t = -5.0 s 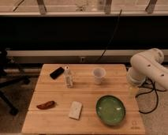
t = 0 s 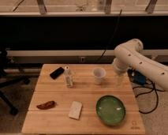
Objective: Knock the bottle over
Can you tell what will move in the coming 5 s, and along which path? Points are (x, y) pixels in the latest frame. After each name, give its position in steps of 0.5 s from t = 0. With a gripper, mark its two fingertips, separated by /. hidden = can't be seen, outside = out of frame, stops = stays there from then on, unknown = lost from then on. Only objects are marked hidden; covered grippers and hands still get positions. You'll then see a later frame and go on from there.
robot gripper: (119, 85)/(118, 80) (118, 85)/(117, 80) (116, 84)/(115, 79) (115, 84)/(114, 79) (114, 83)/(113, 79) (112, 83)/(111, 78) (111, 83)/(110, 78) (109, 82)/(109, 77) (108, 82)/(107, 77) (107, 81)/(106, 77) (105, 81)/(104, 76)

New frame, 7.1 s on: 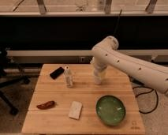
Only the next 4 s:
small white bottle: (69, 77) (69, 77) (69, 77) (69, 77) (69, 77) (68, 77) (63, 78) (65, 77) (73, 73)
robot gripper: (102, 80)/(101, 75) (95, 77)/(95, 73) (88, 75)/(88, 71) (83, 75)/(82, 71) (77, 74)/(77, 70) (72, 75)/(72, 71) (65, 76)/(65, 72) (60, 75)/(60, 72) (56, 75)/(57, 71)

